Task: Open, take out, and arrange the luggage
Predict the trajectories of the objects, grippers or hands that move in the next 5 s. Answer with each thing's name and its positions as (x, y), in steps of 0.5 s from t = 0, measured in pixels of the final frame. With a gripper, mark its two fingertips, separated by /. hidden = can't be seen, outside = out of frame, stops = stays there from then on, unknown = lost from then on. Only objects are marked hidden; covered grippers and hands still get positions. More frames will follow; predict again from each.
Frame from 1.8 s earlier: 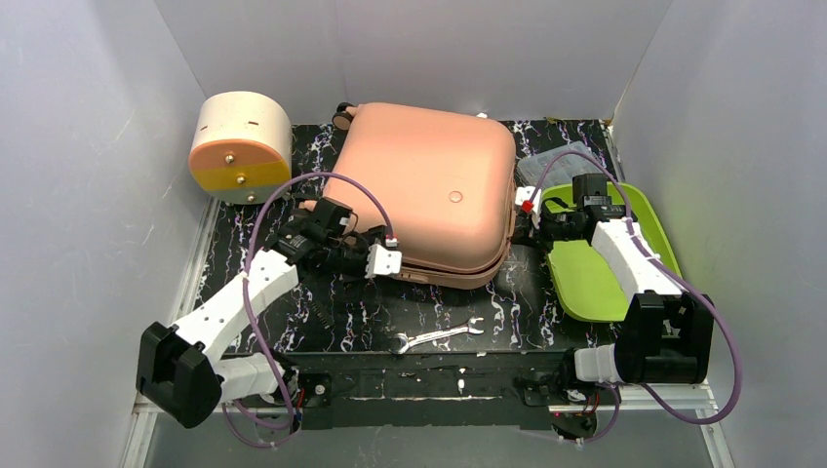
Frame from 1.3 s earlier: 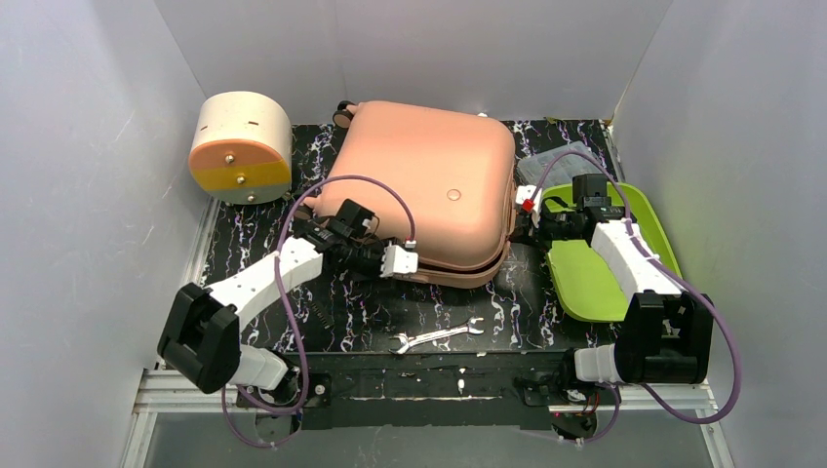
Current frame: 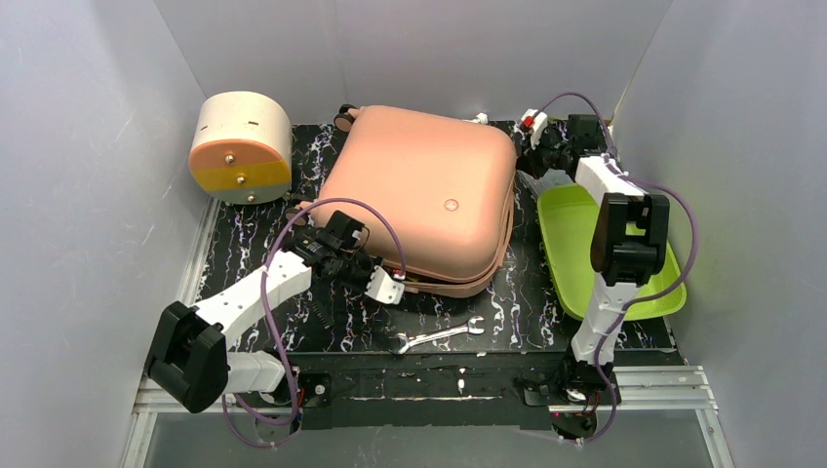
pink hard-shell suitcase: (417, 199) (410, 202) (403, 206) (399, 204) stops
robot's left gripper: (376, 279)/(375, 281) (357, 276)/(356, 278) (348, 276)/(347, 278) (354, 273)/(353, 275) (350, 267)/(345, 305) (340, 261)/(342, 302) (335, 253)/(342, 294) (346, 250)/(349, 292) (342, 146)/(368, 183) (342, 105)/(371, 130) (355, 106)/(379, 132)
robot's right gripper: (515, 164)/(515, 164) (504, 178)/(504, 178) (508, 190)/(508, 190) (492, 169)/(492, 169) (496, 179)/(496, 179) (499, 211)/(499, 211) (500, 221)/(500, 221) (500, 204)/(500, 204) (500, 205)/(500, 205) (499, 198)/(499, 198) (497, 193)/(496, 193)

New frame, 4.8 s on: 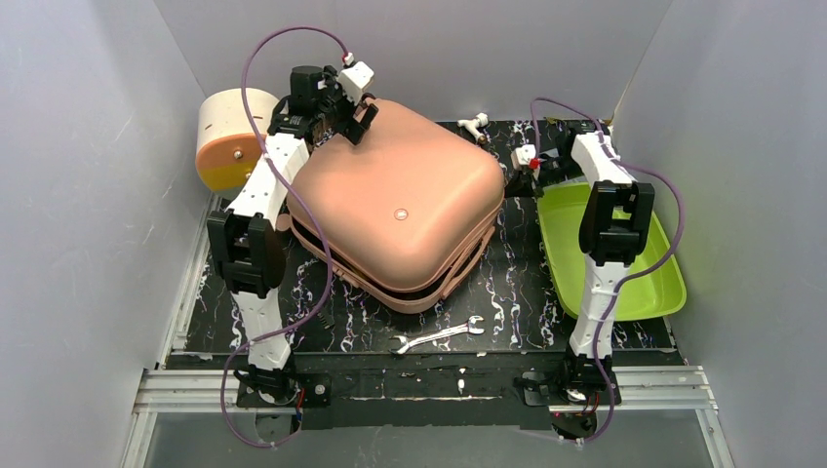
robot's left gripper: (343, 100)/(371, 125) (358, 109)/(381, 135) (361, 112)/(383, 138) (354, 120)/(379, 145) (319, 183)/(347, 215) (313, 213)/(340, 243) (303, 241)/(328, 272) (306, 223)/(331, 251) (312, 217)/(337, 245) (317, 218)/(342, 247) (299, 216)/(328, 240)
robot's right gripper: (498, 196)/(498, 196) (491, 192)/(490, 191) (482, 175)/(482, 157) (485, 207)/(497, 189) (479, 209)/(497, 204) (473, 225)/(488, 221) (483, 224)/(483, 224) (497, 236)/(497, 236) (492, 292)/(492, 292) (533, 166)/(557, 139) (517, 148)/(540, 137)

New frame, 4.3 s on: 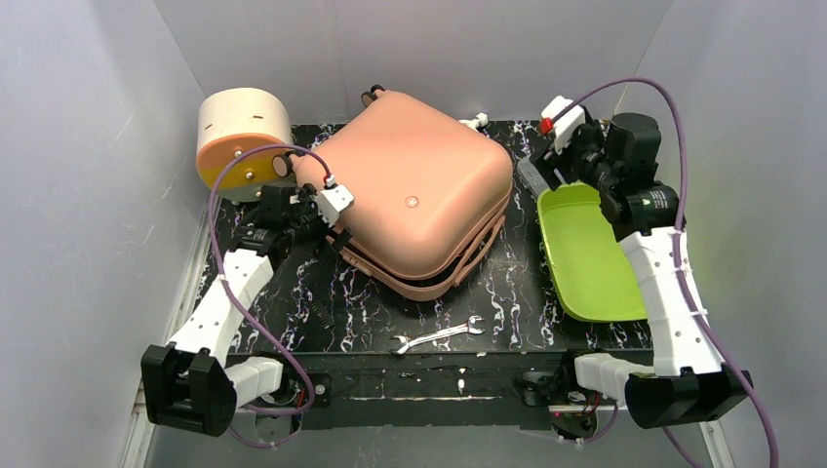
pink hard-shell suitcase: (404, 194) (404, 194) (404, 194) (404, 194) (404, 198) (411, 211) (413, 217) stops
robot's left gripper: (317, 217)/(342, 247) (297, 216)/(327, 239) (253, 127)/(295, 141) (305, 121)/(336, 129) (322, 122)/(350, 130) (351, 121)/(378, 134) (349, 151)/(372, 167) (352, 170)/(373, 189) (359, 174)/(380, 194) (386, 187)/(402, 212) (398, 191)/(411, 223)
robot's right gripper: (533, 161)/(559, 135) (516, 148)/(539, 137) (502, 141)/(523, 131) (490, 161)/(506, 150) (502, 192)/(514, 180) (517, 204)/(530, 186) (545, 245)/(555, 215) (525, 242)/(539, 218) (515, 249)/(524, 230) (520, 239)/(520, 239) (522, 239)/(522, 239)

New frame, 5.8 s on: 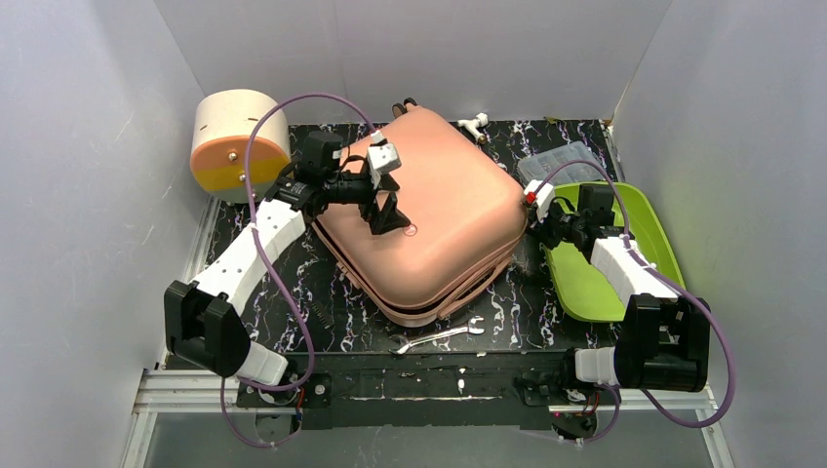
robot's left gripper: (399, 189)/(411, 222) (382, 251)/(373, 296) (373, 290)/(354, 329) (379, 289)/(364, 323) (377, 294)/(376, 296) stops
robot's right gripper: (527, 228)/(527, 228) (526, 227)/(526, 227) (526, 228)/(526, 228) (529, 227)/(529, 227) (529, 224)/(529, 224) (527, 218)/(527, 218) (527, 214)/(527, 214) (527, 206)/(527, 206) (513, 193)/(513, 193) (499, 184)/(501, 180) (505, 178)/(526, 158)

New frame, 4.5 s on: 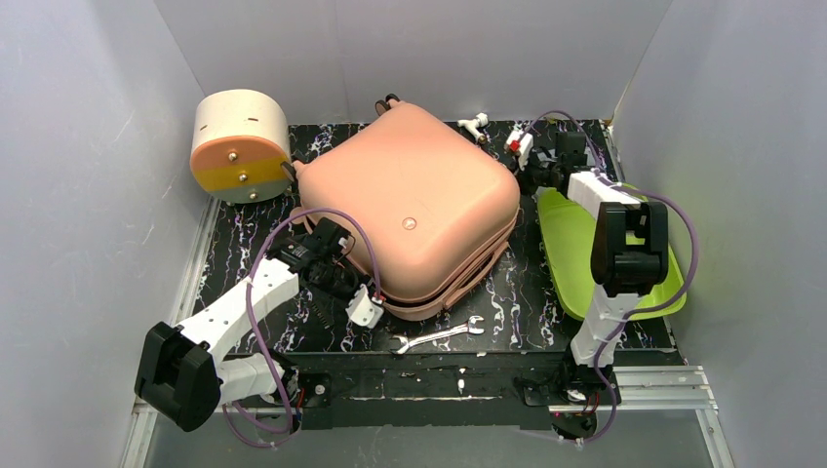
pink hard-shell suitcase: (408, 208) (409, 209) (409, 210) (414, 202) (420, 190) (423, 187) (423, 187) (423, 187) (421, 187) (419, 183) (418, 180)
robot's left gripper: (373, 296)/(371, 298) (372, 296)/(371, 298) (375, 294)/(375, 297) (403, 295)/(403, 297) (421, 289)/(421, 291) (447, 259)/(451, 295) (349, 176)/(366, 223) (319, 170)/(325, 212) (321, 197)/(317, 223) (321, 195)/(321, 202) (318, 150)/(321, 158)
robot's right gripper: (501, 184)/(503, 181) (496, 185)/(508, 173) (541, 169)/(575, 145) (507, 244)/(532, 231) (501, 219)/(526, 212) (508, 186)/(535, 177) (523, 192)/(550, 165) (510, 226)/(525, 190) (491, 244)/(499, 204) (460, 272)/(448, 230) (439, 294)/(420, 257)

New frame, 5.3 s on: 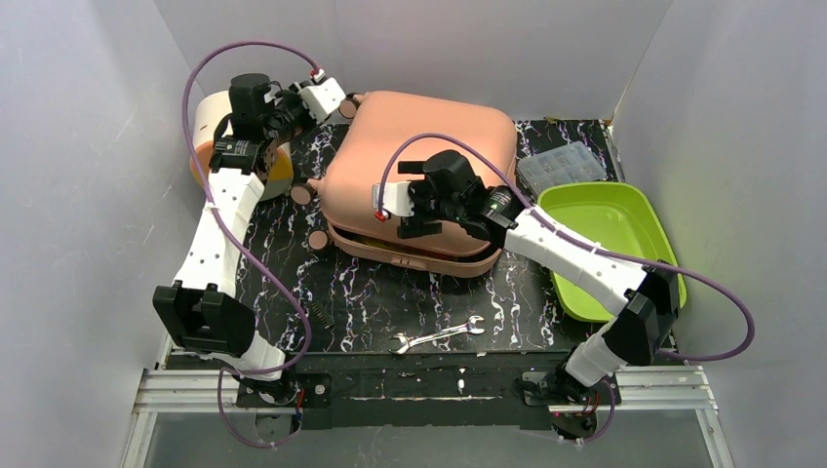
pink hard-shell suitcase: (419, 184) (419, 184) (421, 184) (422, 183) (425, 180) (429, 175) (427, 166) (426, 142) (427, 142) (432, 140) (436, 137)
robot's left gripper: (315, 104)/(321, 113) (308, 152)/(313, 193) (317, 177)/(316, 215) (322, 181)/(322, 201) (325, 144)/(333, 165) (327, 121)/(337, 143) (302, 123)/(330, 160) (332, 218)/(348, 255) (357, 241)/(365, 278) (358, 238)/(367, 273) (361, 240)/(370, 264)
robot's right gripper: (415, 213)/(416, 173) (440, 218)/(442, 176) (437, 232)/(437, 189) (444, 257)/(435, 216) (440, 274)/(428, 239) (435, 214)/(437, 185) (434, 140)/(441, 111) (465, 83)/(481, 55) (483, 70)/(500, 44) (493, 72)/(512, 47) (505, 148)/(533, 124)

